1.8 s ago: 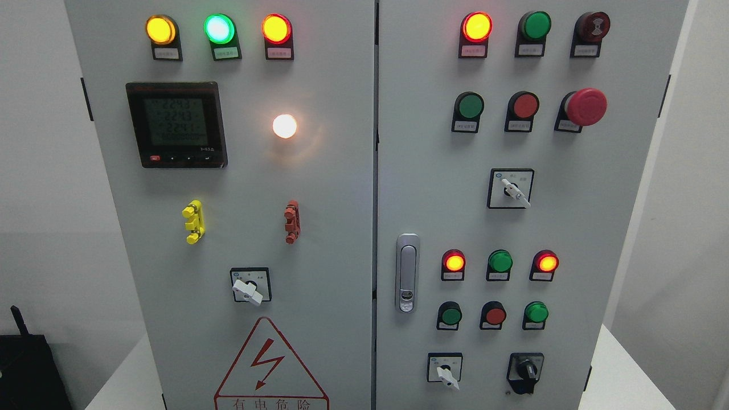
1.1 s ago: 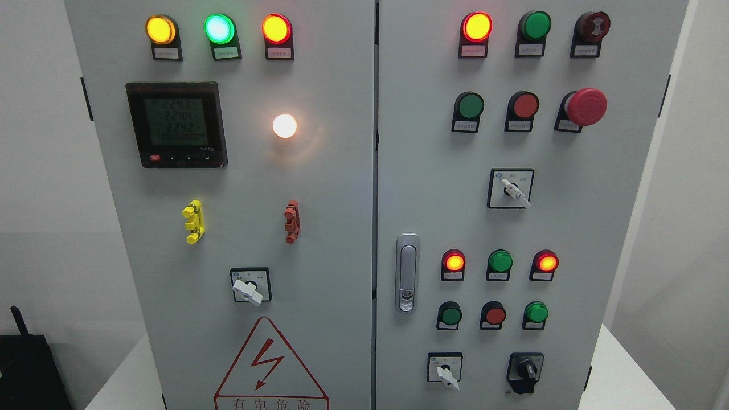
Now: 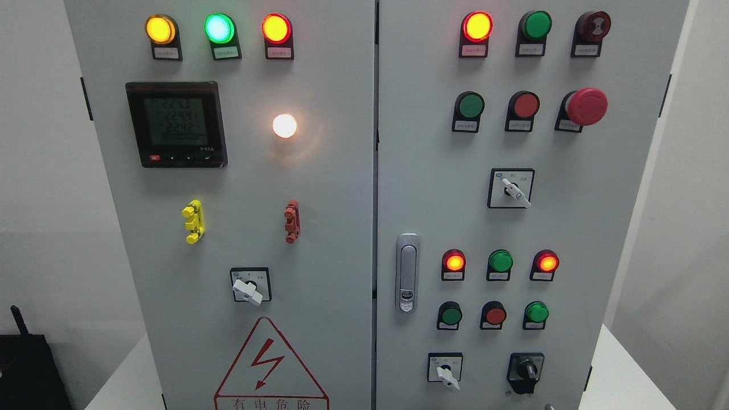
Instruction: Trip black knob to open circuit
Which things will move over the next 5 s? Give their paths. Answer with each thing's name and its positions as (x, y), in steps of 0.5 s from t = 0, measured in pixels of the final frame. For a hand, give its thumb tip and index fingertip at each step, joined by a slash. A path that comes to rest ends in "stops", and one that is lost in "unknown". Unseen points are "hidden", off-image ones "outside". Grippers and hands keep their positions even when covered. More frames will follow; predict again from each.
robot hand: (544, 409)/(548, 407) (541, 409)/(544, 396) (536, 409)/(539, 389) (533, 409)/(536, 386) (531, 409)/(535, 385) (530, 409)/(533, 386) (528, 409)/(532, 386) stops

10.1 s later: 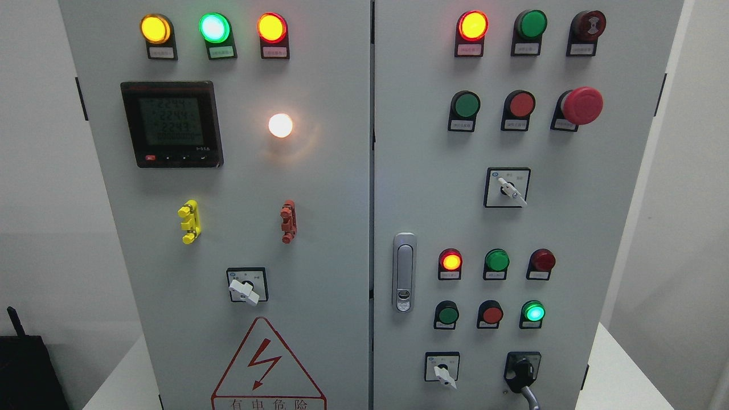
robot hand: (518, 409)/(523, 387) (518, 409)/(523, 387) (518, 409)/(523, 387) (519, 409)/(523, 388) (520, 409)/(523, 389) (521, 409)/(525, 391) (524, 409)/(527, 391) (526, 409)/(530, 391) (529, 409)/(532, 391) stops

